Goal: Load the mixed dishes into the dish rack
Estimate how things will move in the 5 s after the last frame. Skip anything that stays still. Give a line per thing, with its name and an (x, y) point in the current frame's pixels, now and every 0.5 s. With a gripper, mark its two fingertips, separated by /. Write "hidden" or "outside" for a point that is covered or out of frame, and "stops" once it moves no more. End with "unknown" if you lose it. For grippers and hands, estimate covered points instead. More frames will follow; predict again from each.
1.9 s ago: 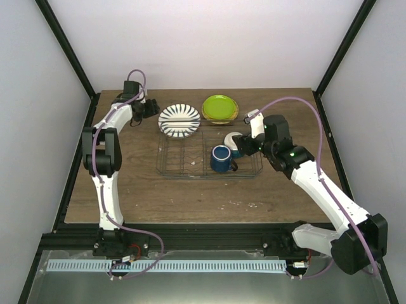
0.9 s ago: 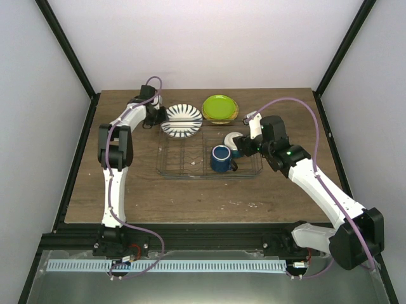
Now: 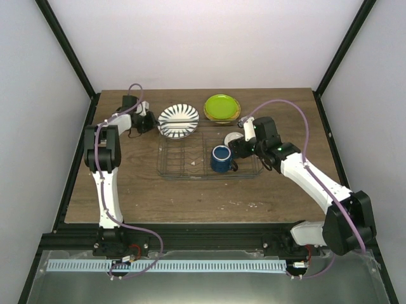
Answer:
blue-striped white plate: (178, 121) (172, 110) (169, 93) (168, 101) (169, 99) (178, 107) (185, 116) (187, 116) (190, 115) stops
robot's left gripper: (157, 124)/(157, 124) (151, 116)/(151, 116) (147, 95)/(147, 95) (145, 103)/(145, 103) (146, 100)/(146, 100) (152, 107)/(152, 107) (160, 114)/(161, 114) (163, 116)/(164, 116) (166, 116)/(166, 116) (162, 121)/(169, 118) (154, 122)/(167, 119)
robot's right gripper: (229, 144)/(246, 138) (221, 144)/(237, 139) (219, 142)/(235, 137) (208, 132)/(222, 128) (206, 126)/(220, 122) (203, 120)/(214, 117) (202, 119)/(210, 117) (202, 121)/(205, 121) (205, 120)/(206, 120) (203, 118)/(204, 118) (207, 119)/(208, 118)

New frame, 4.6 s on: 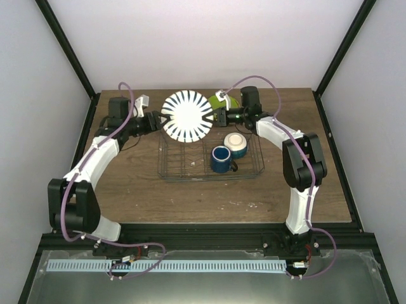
blue-striped white plate: (187, 116) (191, 117) (195, 117) (199, 121) (198, 127) (194, 130) (192, 130) (195, 130) (194, 131) (191, 131) (190, 130)
wire dish rack: (211, 153) (211, 153) (211, 153) (211, 153) (211, 153) (209, 152) (206, 151) stops
robot's left gripper: (161, 122)/(170, 118) (154, 123)/(167, 120) (152, 129)/(164, 125) (151, 131)/(164, 127) (151, 130)/(163, 126) (151, 130)/(163, 126) (152, 131)/(163, 126) stops
robot's right gripper: (203, 117)/(204, 117) (208, 117)/(209, 116) (213, 118)/(214, 117) (215, 119)/(215, 117) (214, 123)/(214, 121) (209, 127)/(209, 125) (207, 126)/(207, 124) (210, 126)/(210, 124) (209, 127)/(209, 125) (205, 128)/(206, 126) (204, 126)/(205, 124)

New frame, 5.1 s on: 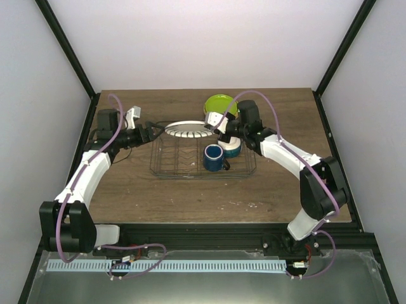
blue-striped white plate: (190, 129) (189, 130) (189, 131) (189, 132) (189, 132) (190, 132) (187, 137) (184, 142) stops
robot's left gripper: (153, 133)/(164, 129) (153, 133)/(164, 129) (153, 133)/(164, 129) (153, 134)/(164, 129) (152, 133)/(164, 129) (154, 133)/(165, 128) (154, 134)/(165, 129) (155, 134)/(165, 129) (154, 132)/(165, 127) (151, 88)/(163, 84) (169, 89)/(181, 84)
robot's right gripper: (205, 126)/(206, 124) (205, 123)/(206, 121) (204, 126)/(204, 124) (203, 130)/(204, 129) (201, 130)/(202, 128) (204, 130)/(205, 128) (206, 135)/(207, 133) (195, 137)/(196, 135) (193, 139)/(196, 129) (204, 132)/(214, 114) (220, 118)/(240, 103)

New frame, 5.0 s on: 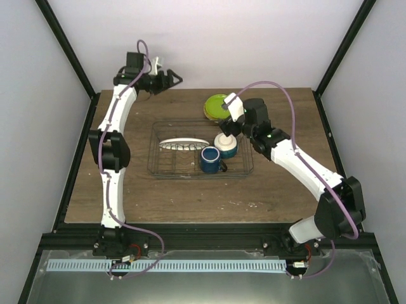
green plate: (221, 107) (221, 107) (221, 107) (221, 107) (221, 107) (221, 105) (224, 106) (231, 108) (245, 110) (249, 118) (254, 119)
yellow woven plate: (222, 110) (222, 110) (222, 110) (222, 110) (221, 110) (218, 109) (222, 111) (229, 113) (244, 115) (247, 121) (250, 120)
robot's left gripper: (168, 86)/(180, 80) (172, 102)/(184, 97) (155, 92)/(168, 88) (154, 101)/(167, 96) stops
robot's right gripper: (219, 119)/(239, 104) (246, 94)/(266, 92) (239, 92)/(251, 93) (233, 105)/(243, 107) (232, 109)/(240, 112) (235, 109)/(236, 110) (234, 108)/(235, 108) (249, 111)/(250, 111) (263, 114)/(264, 115) (264, 124)/(267, 125) (263, 129)/(270, 132)

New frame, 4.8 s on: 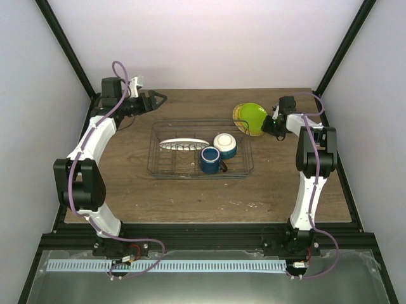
green plate: (254, 118) (255, 120) (255, 120) (253, 120) (253, 120) (253, 119) (257, 118) (265, 98) (244, 93) (217, 121) (193, 144)
robot's left gripper: (154, 102)/(166, 98) (154, 101)/(166, 97) (154, 102)/(166, 98) (154, 103)/(166, 98) (154, 103)/(166, 98) (154, 102)/(166, 98) (154, 102)/(166, 98) (153, 104)/(166, 100) (152, 113)/(164, 109) (147, 118)/(159, 111) (146, 120)/(158, 114)
robot's right gripper: (263, 129)/(269, 131) (265, 128)/(273, 131) (269, 122)/(275, 125) (267, 119)/(272, 121) (267, 118)/(272, 120) (269, 120)/(269, 120) (272, 118)/(273, 118) (285, 94)/(285, 94) (252, 93)/(252, 93) (234, 115)/(234, 115) (208, 137)/(208, 136)

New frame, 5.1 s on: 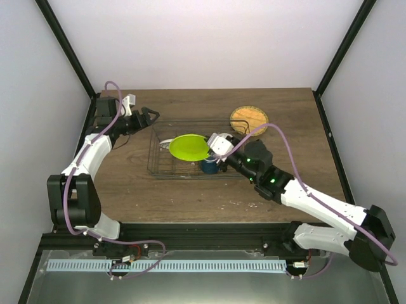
green plate: (190, 148) (188, 148) (187, 150) (184, 154) (182, 157) (182, 160) stops
robot's right gripper: (206, 138)/(206, 138) (202, 144)/(202, 144) (199, 148)/(199, 148) (194, 153)/(194, 153) (192, 156)/(192, 156) (191, 161)/(192, 160) (191, 164)/(194, 157) (207, 134)/(232, 117) (260, 95)/(281, 96) (266, 108)/(282, 116) (263, 117)/(274, 125)

